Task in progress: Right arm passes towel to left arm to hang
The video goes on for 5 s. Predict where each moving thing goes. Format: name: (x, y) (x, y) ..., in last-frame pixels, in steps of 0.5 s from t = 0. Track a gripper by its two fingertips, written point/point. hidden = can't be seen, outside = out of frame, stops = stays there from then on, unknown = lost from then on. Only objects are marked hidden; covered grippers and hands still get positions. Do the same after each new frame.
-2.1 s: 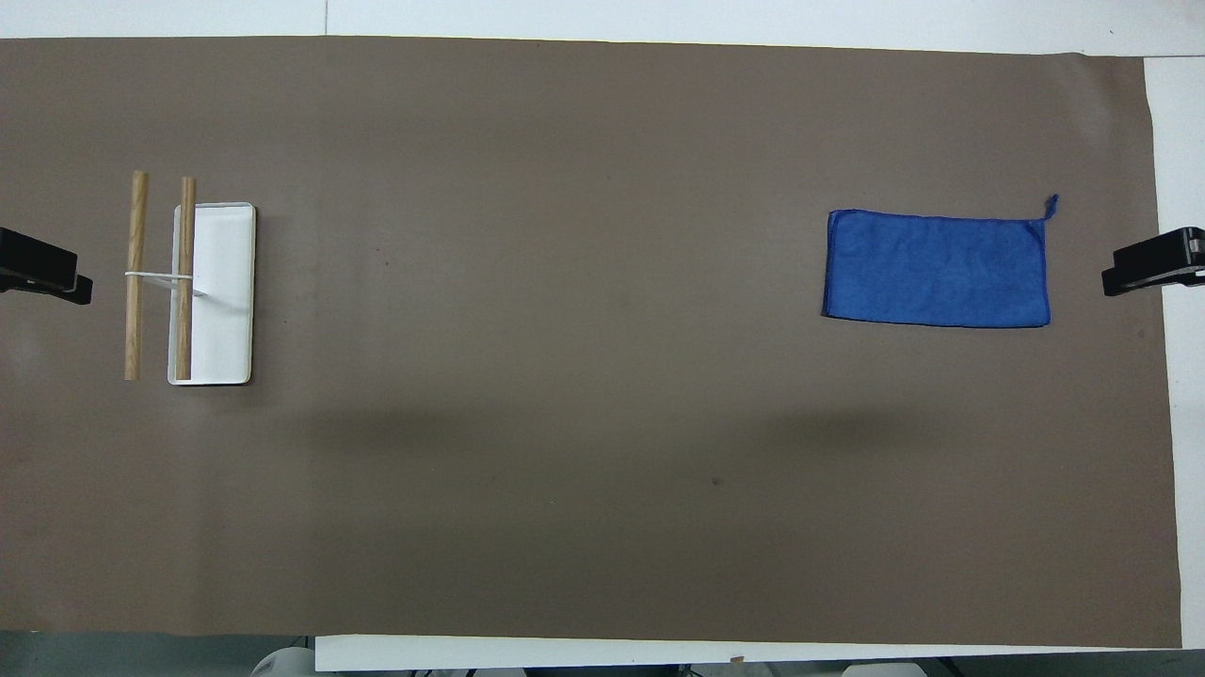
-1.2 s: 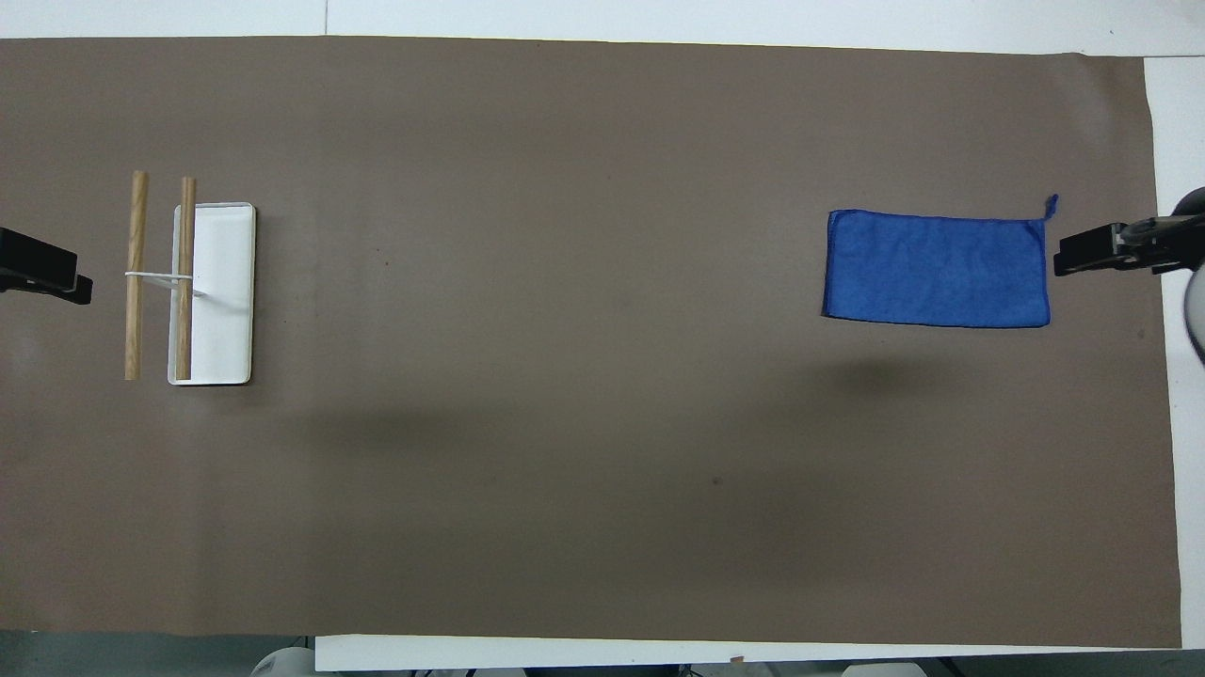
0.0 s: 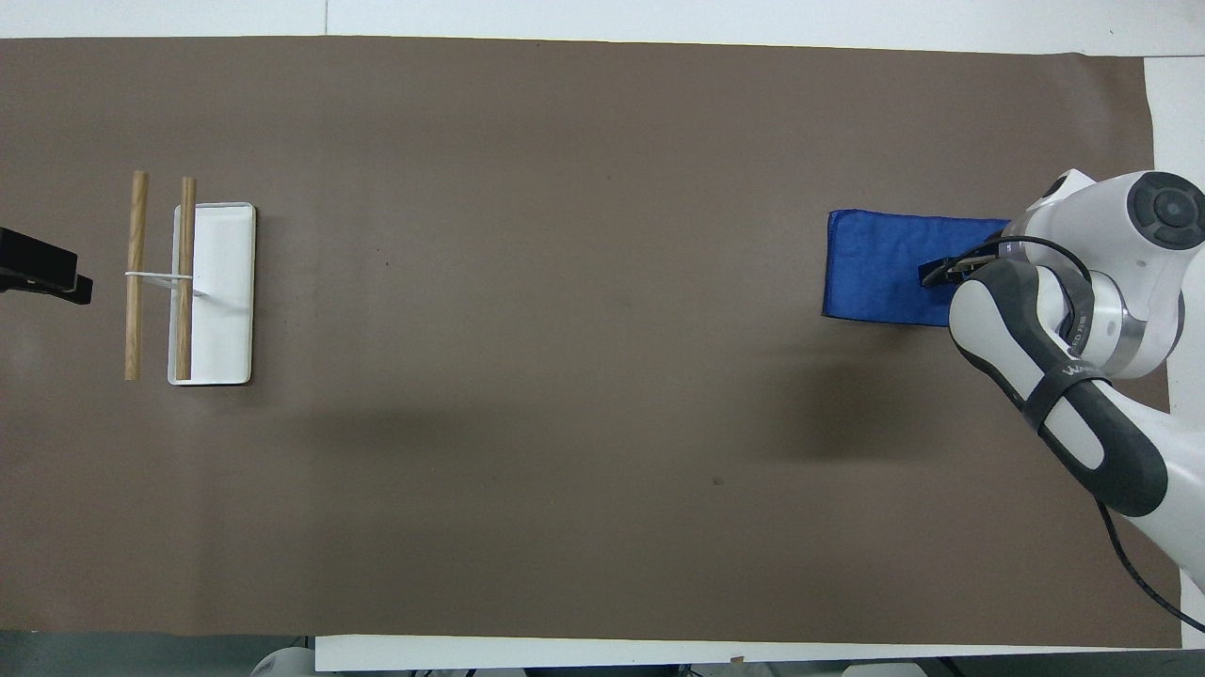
blue towel: (936, 269) (933, 268) (903, 271) (855, 277) (673, 309) (497, 290) (332, 273) (307, 291) (307, 330) stops
robot's left gripper: (77, 290)/outside (77, 290)/outside (77, 290)/outside (77, 290)/outside (121, 282)/(28, 323) (220, 242)/(194, 330) (282, 232)/(282, 321) (253, 201)/(265, 293) (280, 205)/(287, 296) (314, 249)/(312, 317) (311, 290)/(311, 292)
robot's right gripper: (988, 270)/(924, 278) (965, 270)/(929, 275) (940, 269)/(937, 269) (888, 271)/(884, 271) (693, 284)/(690, 281) (525, 256)/(523, 251) (360, 243)/(360, 237) (344, 258)/(344, 252) (335, 303)/(333, 297) stops

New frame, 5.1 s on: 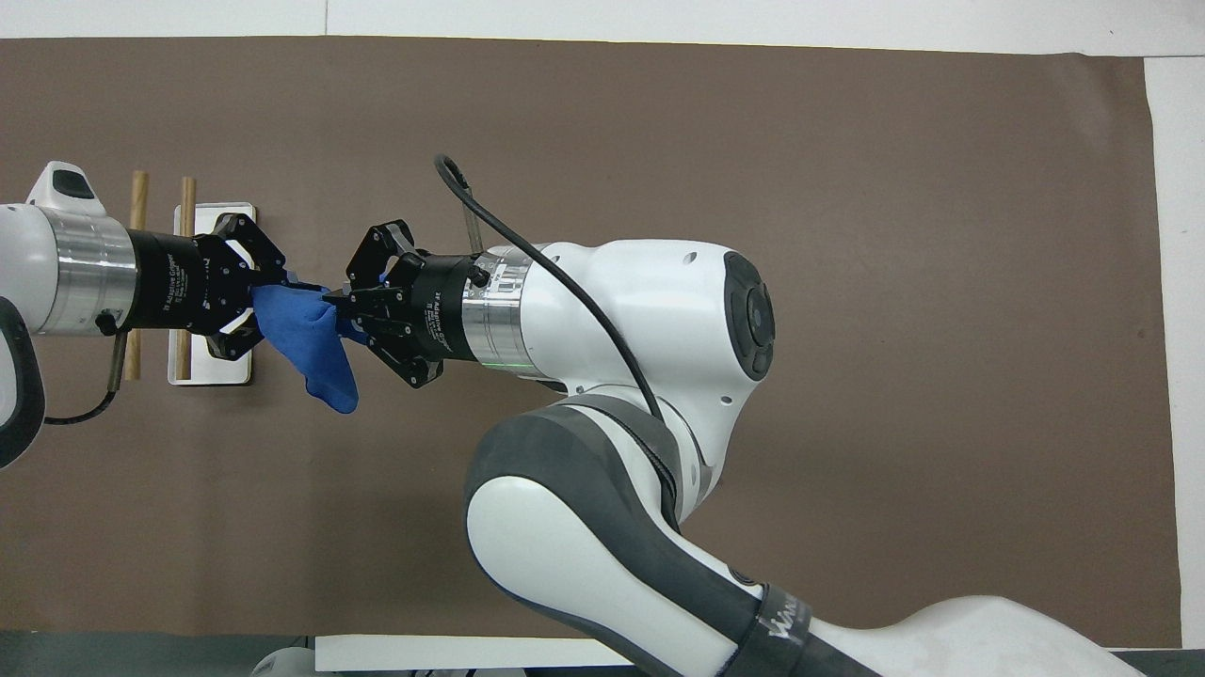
blue towel: (309, 337) (309, 337) (327, 337) (295, 299) (271, 274) (224, 253) (174, 253) (145, 246) (138, 249) (150, 259) (162, 262)
robot's left gripper: (311, 290)/(311, 292) (309, 288)/(309, 290) (300, 272)/(300, 274) (261, 245)/(261, 247) (211, 225)/(212, 228) (158, 224)/(159, 226) (96, 209)/(97, 211) (43, 185)/(44, 187) (20, 195)/(20, 197) (37, 230)/(38, 232) (4, 213)/(16, 262)
robot's right gripper: (334, 305)/(332, 299) (337, 313)/(330, 291) (365, 344)/(329, 253) (500, 302)/(435, 253) (735, 265)/(669, 255) (978, 278)/(897, 273) (1116, 262)/(1019, 250) (1108, 272)/(1012, 261) (1114, 271)/(1018, 260) stops

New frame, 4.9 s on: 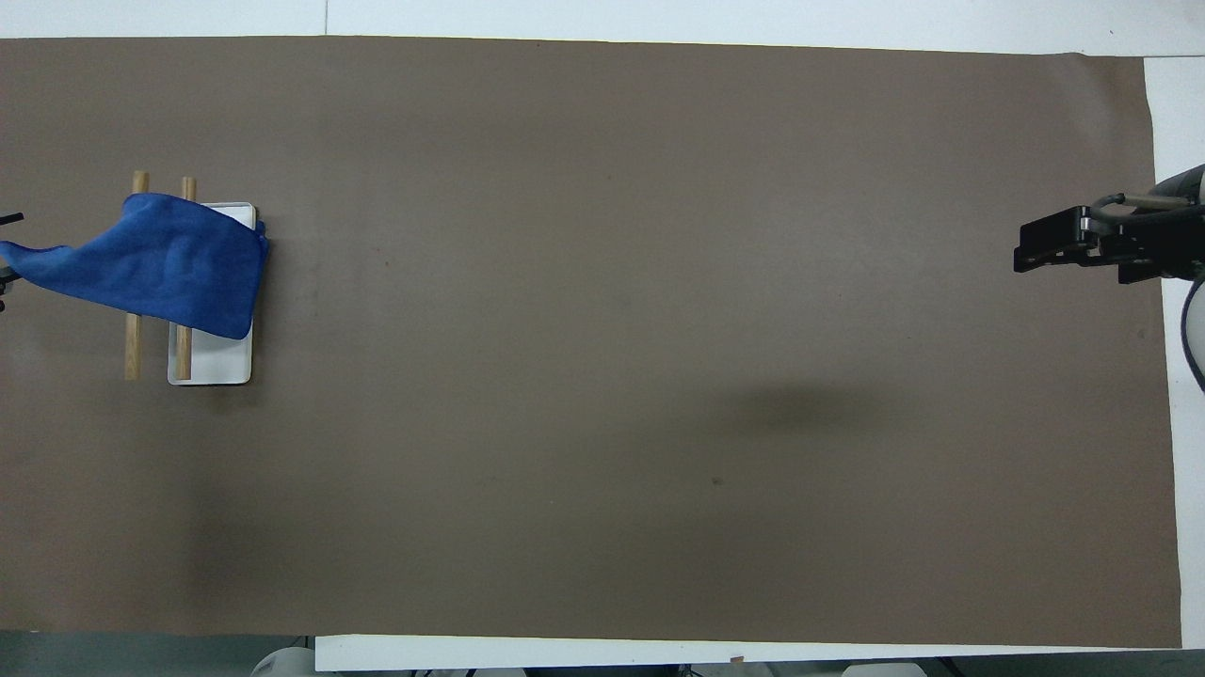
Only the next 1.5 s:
blue towel: (158, 261) (186, 267) stops
robot's left gripper: (13, 219)/(23, 258) outside outside (57, 254)/outside

